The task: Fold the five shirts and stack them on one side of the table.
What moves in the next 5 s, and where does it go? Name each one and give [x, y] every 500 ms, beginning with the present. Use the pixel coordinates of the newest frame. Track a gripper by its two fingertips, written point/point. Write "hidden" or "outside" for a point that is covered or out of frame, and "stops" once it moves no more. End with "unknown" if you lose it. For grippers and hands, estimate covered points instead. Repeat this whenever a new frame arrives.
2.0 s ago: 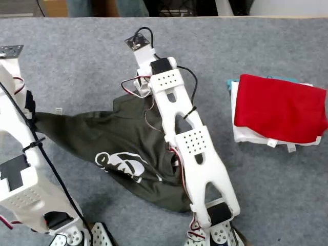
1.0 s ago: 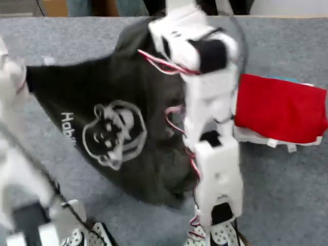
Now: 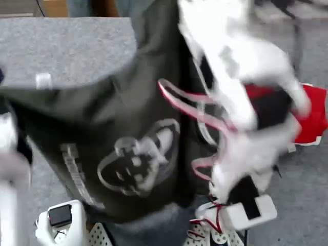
dark green T-shirt: [122, 126] [125, 102] [127, 99] [129, 111] [131, 121] [129, 121] stops
left gripper: [5, 100]/[9, 98] [29, 71]/[33, 69] [42, 80]/[45, 79] [47, 115]/[50, 114] [52, 146]/[55, 144] [46, 154]/[51, 152] [37, 155]/[45, 152] [40, 133]/[48, 129] [60, 125]/[67, 121] stops
right gripper: [180, 5]/[187, 3] [177, 18]/[182, 16] [180, 44]/[185, 42] [189, 78]/[193, 76] [196, 114]/[200, 112] [196, 136]/[202, 133] [191, 148]/[198, 144] [168, 135]/[175, 130] [161, 151]/[168, 146] [163, 170]/[171, 164] [157, 165]/[164, 160]

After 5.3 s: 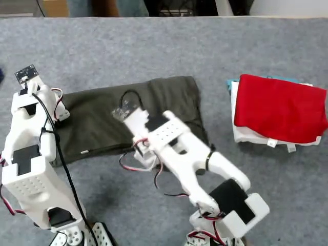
dark green T-shirt: [127, 121] [127, 121] [127, 121] [127, 121] [127, 121] [127, 121] [127, 121] [126, 120] [123, 119] [120, 118] [117, 117]
left gripper: [60, 127]/[68, 122] [60, 126]/[67, 122] [60, 126]/[67, 121] [58, 131]/[65, 126] [56, 136]/[63, 130] [57, 138]/[65, 133] [61, 143]/[69, 138] stops
right gripper: [153, 163]/[159, 158] [168, 144]/[173, 141] [189, 100]/[194, 98] [191, 104]/[198, 101] [193, 108]/[201, 103] [187, 171]/[193, 162] [181, 171]/[185, 165] [182, 158]/[186, 154] [182, 135]/[186, 131] [181, 111]/[185, 107] [180, 87]/[184, 83]

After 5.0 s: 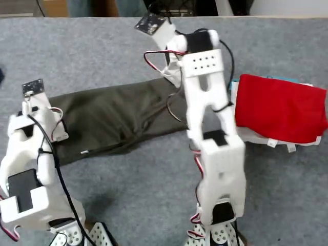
dark green T-shirt: [117, 117] [117, 117] [117, 117] [116, 117] [115, 117] [82, 121] [99, 118] [117, 115] [127, 112] stops
left gripper: [60, 144]/[69, 138] [47, 139]/[58, 134] [44, 139]/[59, 135] [41, 137]/[53, 134] [45, 131]/[49, 130] [6, 134]/[10, 132] [64, 124]/[68, 123] [122, 113]/[126, 114] [157, 104]/[162, 104] [145, 88]/[152, 86] [63, 62]/[73, 56]
right gripper: [180, 87]/[184, 83] [188, 115]/[194, 109] [187, 128]/[194, 122] [187, 128]/[194, 122] [188, 128]/[195, 122] [183, 109]/[192, 104] [209, 92]/[218, 88] [234, 75]/[244, 73] [246, 68]/[256, 66] [235, 71]/[245, 68] [176, 85]/[187, 80]

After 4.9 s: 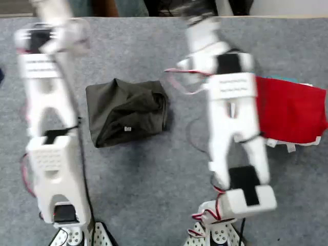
dark green T-shirt: [127, 112] [128, 111] [131, 108] [136, 106] [136, 106] [137, 106] stops
left gripper: [75, 50]/[85, 46] [32, 104]/[40, 96] [50, 139]/[58, 132] [56, 137]/[64, 131] [80, 118]/[87, 112] [91, 110]/[97, 105] [92, 110]/[98, 105] [91, 110]/[98, 105] [84, 111]/[91, 106] [85, 108]/[93, 103] [102, 101]/[109, 97]
right gripper: [192, 82]/[202, 77] [132, 96]/[142, 91] [141, 97]/[145, 94] [153, 89]/[158, 87] [150, 93]/[156, 90] [156, 104]/[162, 100] [163, 115]/[170, 112] [158, 111]/[166, 107] [169, 118]/[176, 115] [177, 114]/[185, 111] [177, 120]/[186, 117]

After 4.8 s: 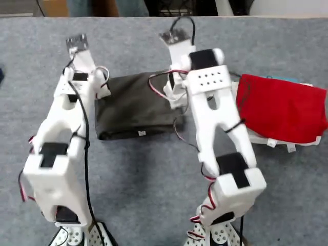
dark green T-shirt: [139, 106] [138, 106] [138, 106] [138, 106] [137, 106] [137, 107] [148, 106] [199, 103] [257, 103] [258, 108] [252, 113]
left gripper: [104, 101]/[111, 96] [100, 102]/[108, 97] [76, 86]/[85, 79] [67, 92]/[75, 86] [64, 94]/[72, 88] [61, 97]/[69, 91] [56, 98]/[64, 92] [57, 98]/[65, 92] [64, 98]/[72, 92] [46, 97]/[54, 91] outside
right gripper: [177, 111]/[186, 108] [177, 132]/[186, 129] [167, 114]/[180, 115] [154, 110]/[173, 117] [152, 116]/[170, 120] [149, 122]/[167, 124] [168, 112]/[174, 111] [222, 100]/[227, 100] [290, 105]/[294, 107] [306, 109]/[313, 114] [292, 99]/[301, 103]

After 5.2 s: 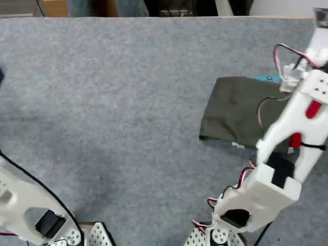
blue T-shirt: [1, 75] [1, 80] [7, 79] [60, 83] [86, 107] [79, 117] [76, 118] [76, 118] [76, 118] [77, 112] [80, 96]
left gripper: outside outside [11, 88]/[15, 86] [92, 112]/[96, 111] [59, 132]/[63, 130] [33, 148]/[37, 146] [28, 156]/[31, 154] [28, 156]/[31, 154] [28, 156]/[31, 154] [26, 141]/[30, 139] [22, 103]/[26, 102]
right gripper: [283, 91]/[292, 95] [272, 87]/[282, 89] [252, 81]/[262, 83] [240, 79]/[250, 80] [177, 88]/[187, 84] [137, 117]/[149, 111] [122, 154]/[135, 149] [115, 156]/[128, 151] [116, 156]/[124, 152] [126, 128]/[131, 125] [149, 60]/[154, 58]

